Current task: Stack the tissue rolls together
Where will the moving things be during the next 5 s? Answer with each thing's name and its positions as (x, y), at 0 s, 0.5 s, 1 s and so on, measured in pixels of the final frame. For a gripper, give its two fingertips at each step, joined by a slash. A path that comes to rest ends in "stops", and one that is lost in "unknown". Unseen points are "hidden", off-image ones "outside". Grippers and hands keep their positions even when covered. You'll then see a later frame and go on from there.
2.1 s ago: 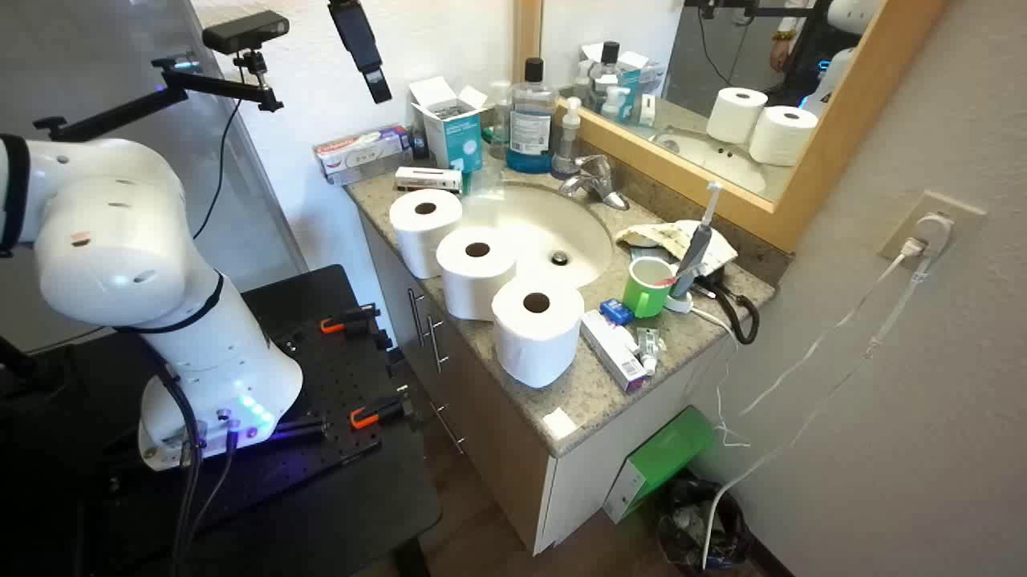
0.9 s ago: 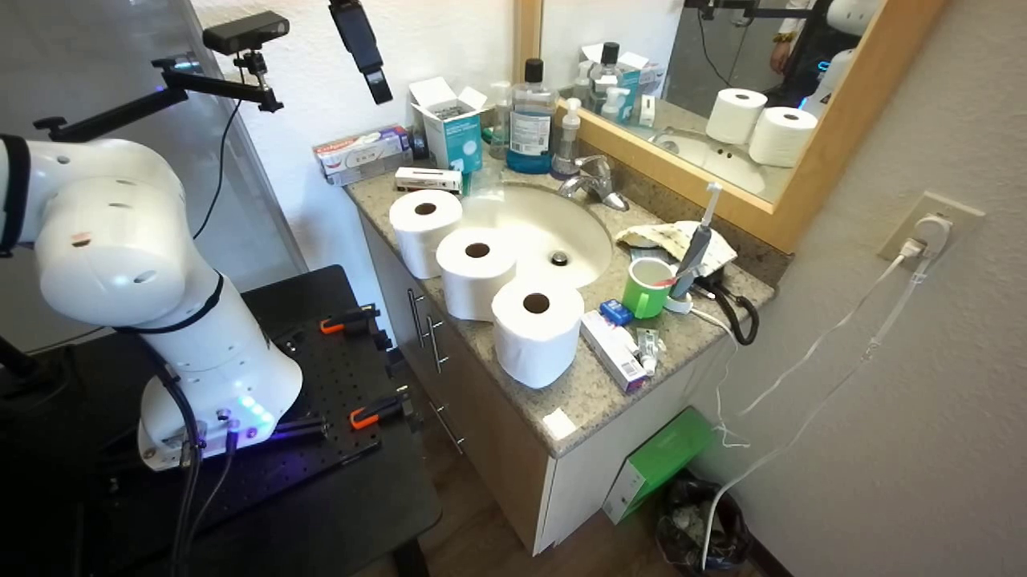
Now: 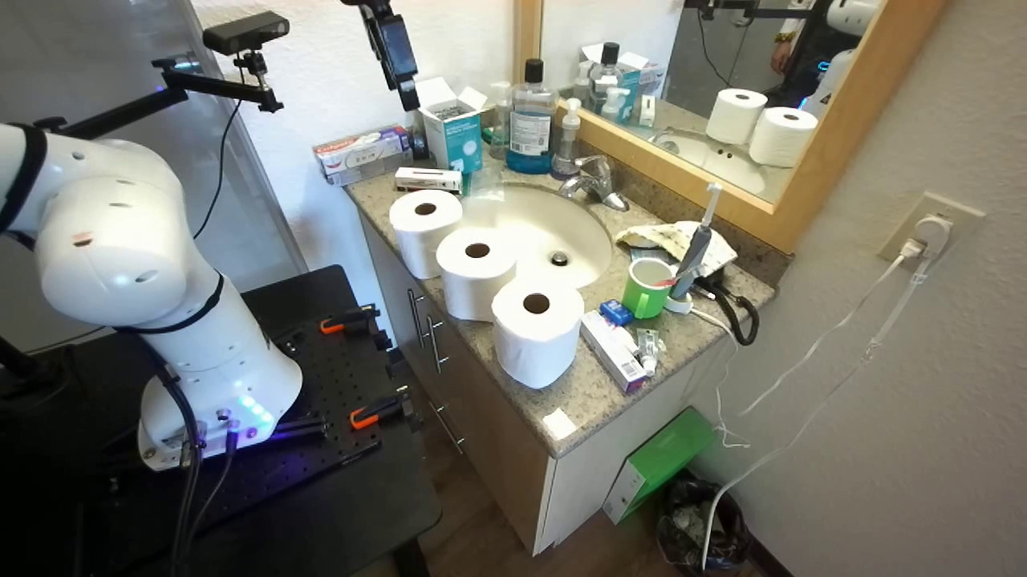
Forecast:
gripper: (415, 107)/(398, 88) (424, 122)/(404, 104) (426, 142)/(403, 123) (421, 149)/(396, 127) (417, 161)/(392, 138) (430, 169)/(404, 146) (439, 180)/(414, 157) (440, 176)/(415, 153) (440, 182)/(415, 159) (443, 193)/(419, 170) (447, 212)/(424, 188)

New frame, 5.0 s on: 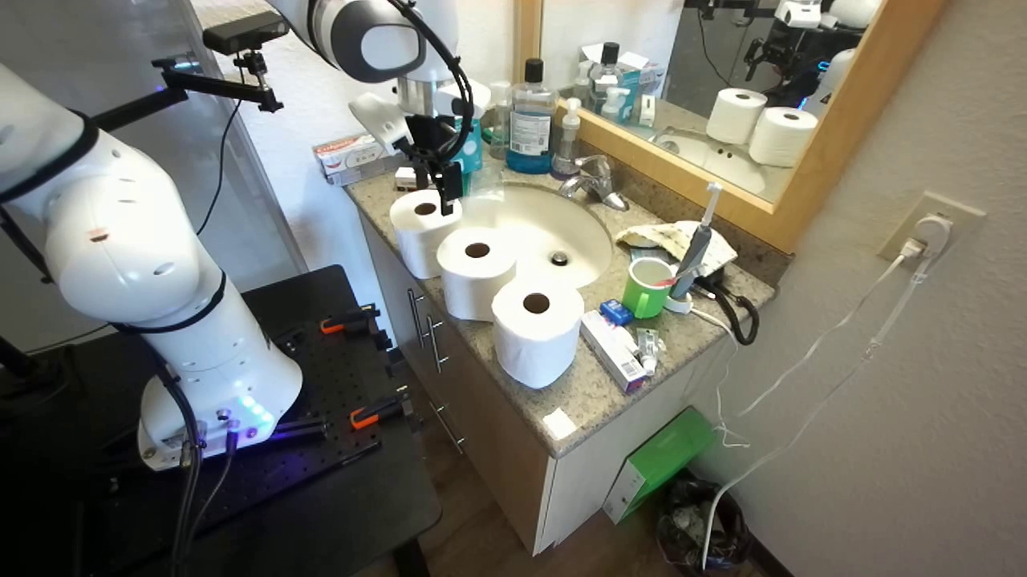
white toilet paper roll: (427, 232) (427, 232) (427, 232) (427, 232) (427, 232) (427, 232) (427, 232) (428, 221) (428, 208) (432, 183) (445, 171)
gripper: (447, 212)/(424, 188) (440, 228)/(417, 203) (438, 231)/(415, 206) (441, 233)/(419, 208) (447, 232)/(424, 207) (450, 236)/(426, 210) (451, 241)/(429, 217) (445, 240)/(435, 228) (446, 217)/(435, 208) (444, 175)/(432, 168) (459, 169)/(448, 160)

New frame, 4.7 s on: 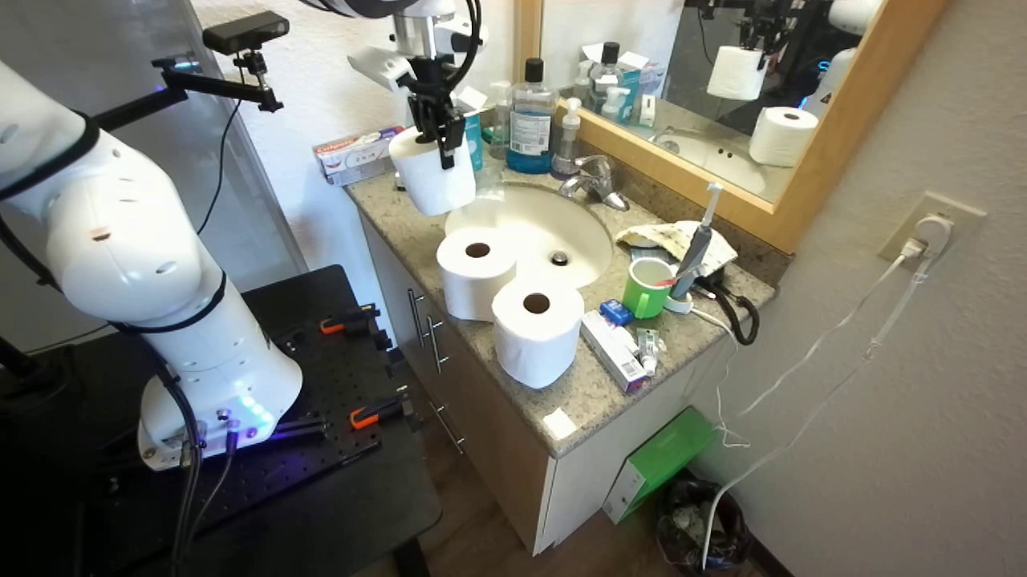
white toilet paper roll: (433, 170) (456, 171) (461, 188) (464, 204) (464, 213) (465, 209) (469, 207) (476, 210) stops
gripper: (448, 167)/(437, 159) (470, 171)/(461, 162) (485, 185)/(476, 173) (475, 211)/(468, 198) (476, 223)/(470, 207) (475, 219)/(469, 204) (481, 216)/(474, 201) (492, 220)/(484, 205) (494, 225)/(486, 210) stops

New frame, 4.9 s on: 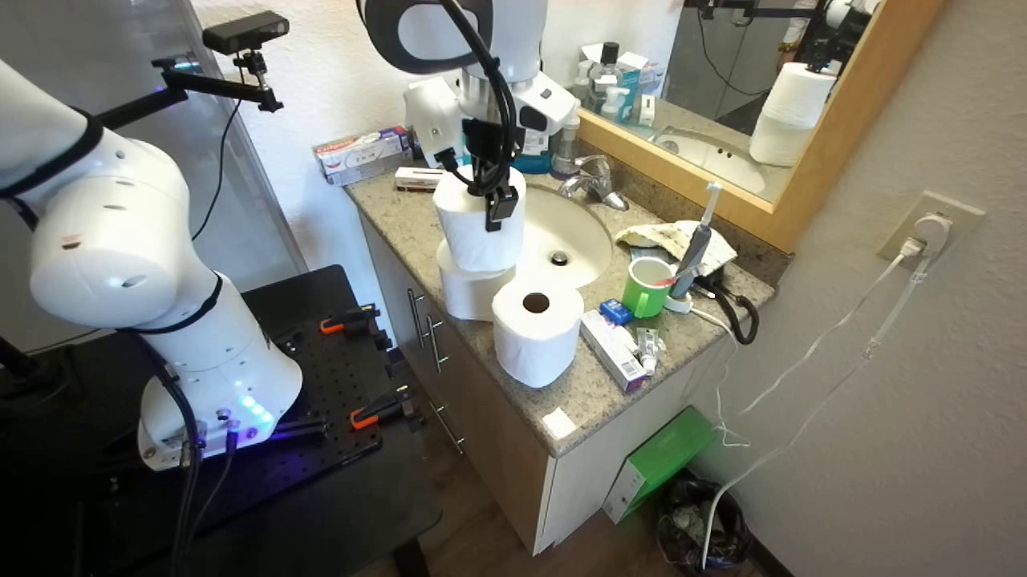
white toilet paper roll: (481, 216) (477, 216) (473, 216) (469, 209) (456, 196) (448, 205) (446, 211) (450, 212) (457, 211) (463, 213) (465, 221)
gripper: (494, 228)/(487, 213) (489, 230)/(482, 215) (487, 226)/(480, 211) (483, 218)/(475, 204) (468, 203)/(461, 189) (460, 216)/(454, 201) (457, 224)/(451, 209) (460, 223)/(454, 208) (467, 221)/(462, 205) (474, 222)/(468, 207) (474, 232)/(468, 216)

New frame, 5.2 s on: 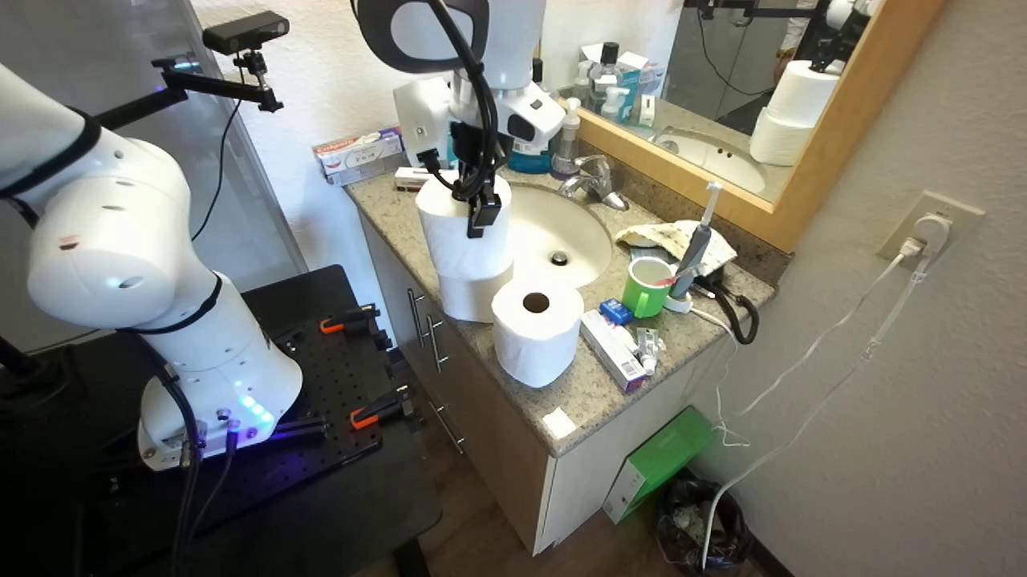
white toilet paper roll: (465, 224) (465, 224) (465, 224) (465, 219) (465, 195) (459, 182) (462, 200) (467, 217) stops
gripper: (476, 235)/(470, 220) (477, 237)/(470, 217) (483, 239)/(468, 201) (482, 219)/(472, 197) (477, 184)/(470, 171) (472, 170)/(465, 158) (475, 193)/(469, 180) (480, 211)/(474, 198) (481, 214)/(475, 201) stops

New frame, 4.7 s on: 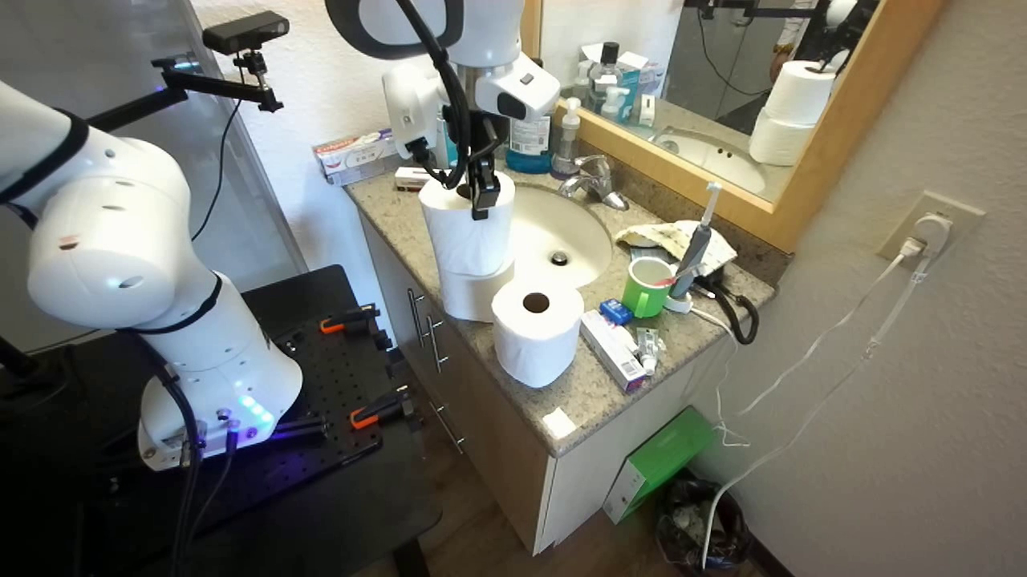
gripper: (481, 217)/(476, 203) (485, 226)/(474, 193) (488, 202)/(478, 177) (487, 165)/(472, 129) (496, 142)/(472, 108) (600, 168)/(562, 150) (685, 225)/(634, 199) (662, 272)/(618, 234) (609, 298)/(578, 255) (586, 317)/(560, 270) (559, 334)/(538, 285)

